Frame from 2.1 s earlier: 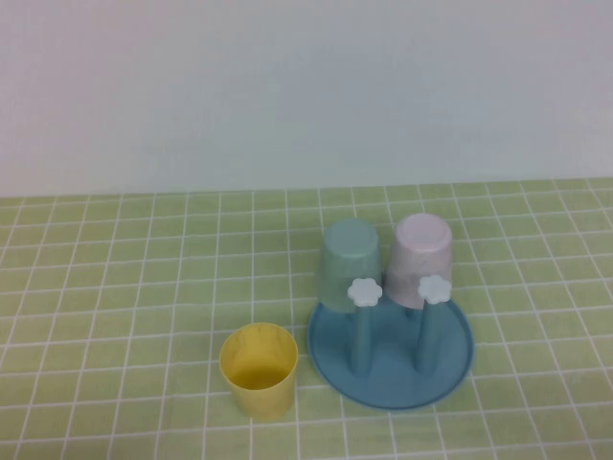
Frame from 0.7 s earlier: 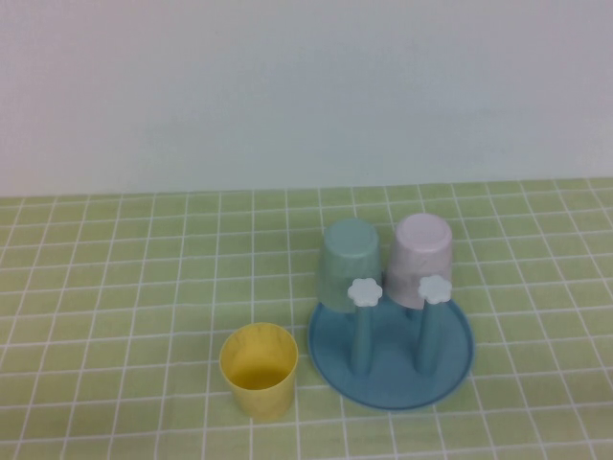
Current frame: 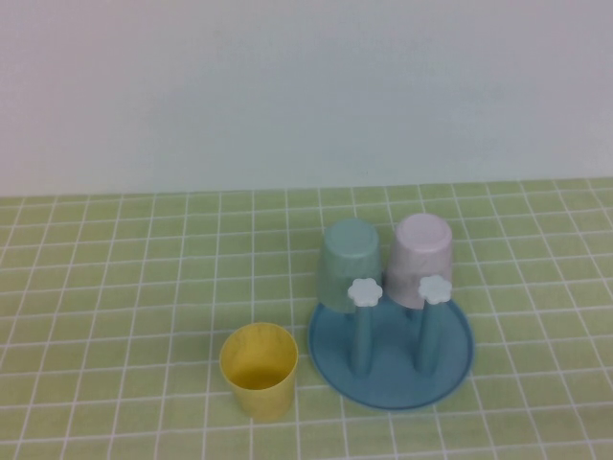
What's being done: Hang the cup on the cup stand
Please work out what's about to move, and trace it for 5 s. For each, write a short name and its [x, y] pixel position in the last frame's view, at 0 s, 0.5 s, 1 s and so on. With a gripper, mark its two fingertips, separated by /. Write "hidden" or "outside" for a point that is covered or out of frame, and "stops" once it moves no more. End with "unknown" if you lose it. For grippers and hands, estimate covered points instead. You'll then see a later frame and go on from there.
yellow cup: [259, 370] [259, 370] [259, 370] [259, 370] [259, 370] [258, 372] [297, 347] [433, 323] [553, 355] [576, 355] [589, 353]
robot's left gripper: outside [93, 298]/[93, 298] [158, 288]/[172, 290] [180, 300]/[216, 310] [215, 326]/[246, 339] [232, 352]/[233, 352] [254, 343]/[254, 343] [422, 313]/[422, 313] [541, 347]/[542, 347] [567, 338]/[567, 338] [597, 343]/[597, 343]

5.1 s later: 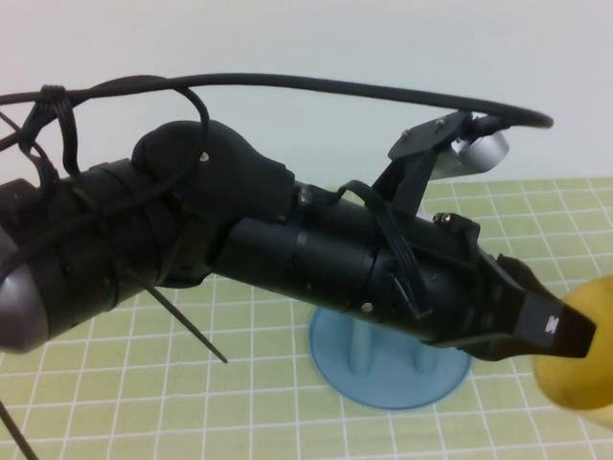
yellow cup: [591, 353] [594, 343] [593, 348] [594, 366] hidden [609, 350] [608, 349] [607, 337] [606, 287] [604, 237] [604, 202]
robot's left gripper: [607, 336]/[607, 336] [611, 342]/[611, 342] [602, 338]/outside [536, 302]/[588, 312] outside outside outside outside outside outside outside

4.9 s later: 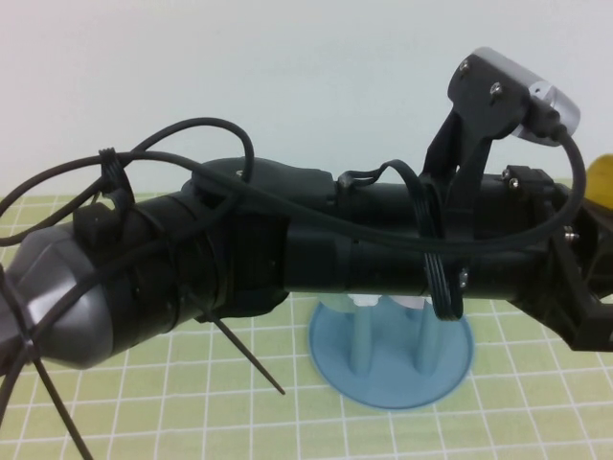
yellow cup: [603, 196] [604, 226] [604, 244] hidden hidden hidden hidden hidden hidden hidden hidden
robot's left gripper: outside outside outside outside outside outside outside outside outside outside [588, 194]/[588, 195]

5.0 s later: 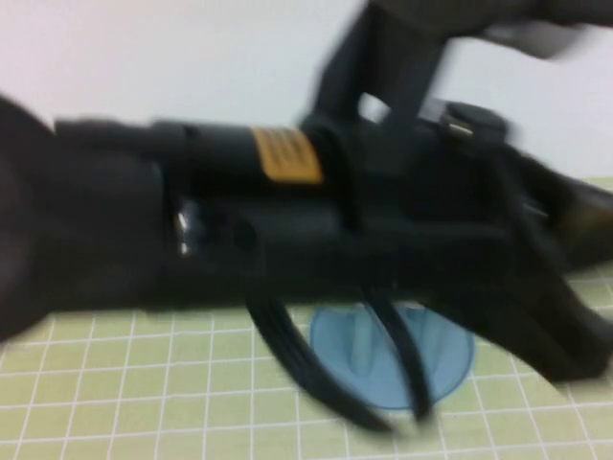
yellow cup: hidden [605, 314] [568, 273] [472, 228] [400, 241] [375, 277] [376, 299] [377, 311] [378, 316] [370, 320] [356, 327]
robot's left gripper: [588, 194]/[588, 195] [301, 133]/[301, 133] [214, 194]/[214, 194] [191, 222]/[192, 222] [135, 213]/[135, 213] [135, 209]/[135, 209] [135, 205]/[135, 205] [145, 204]/[145, 204] [154, 217]/[154, 217] [180, 219]/[180, 219] [197, 202]/[197, 202]
robot's right gripper: outside outside [552, 268]/[590, 236] [447, 215]/[480, 186] [337, 278]/[368, 241] [344, 295]/[372, 256] [344, 323]/[367, 283] [345, 341]/[366, 294] [344, 341]/[366, 295] [341, 339]/[369, 298] [349, 336]/[377, 303]

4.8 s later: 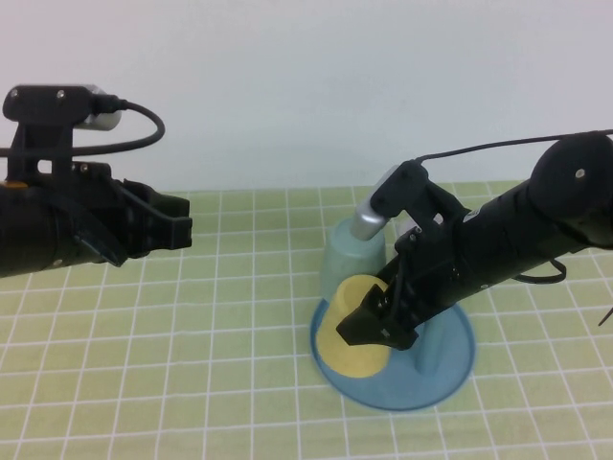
robot's left gripper: [191, 212]/[191, 212] [200, 195]/[200, 195] [128, 206]/[129, 206] [93, 225]/[93, 225] [58, 288]/[58, 289] [59, 323]/[59, 323] [62, 327]/[62, 327] [62, 327]/[62, 327] [85, 344]/[86, 344] stops
robot's right gripper: [340, 344]/[370, 303] [434, 322]/[437, 317] [479, 362]/[479, 362] [474, 438]/[474, 438] [580, 449]/[580, 449] outside outside outside outside outside outside

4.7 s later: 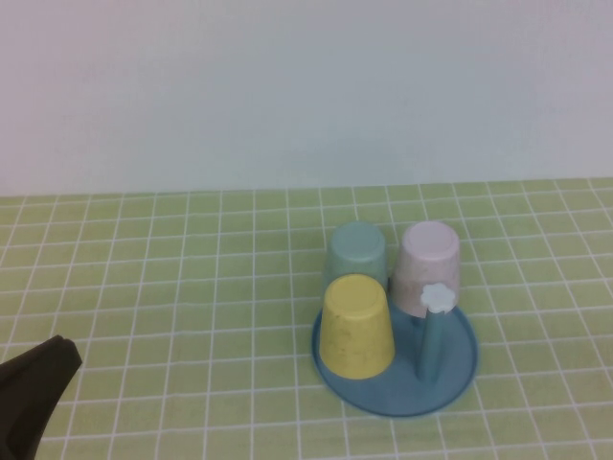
robot's left gripper: [86, 344]/[86, 344] [87, 345]/[88, 345] [87, 345]/[87, 345] [87, 345]/[88, 345] [47, 338]/[48, 338] [12, 338]/[12, 338] outside outside stops

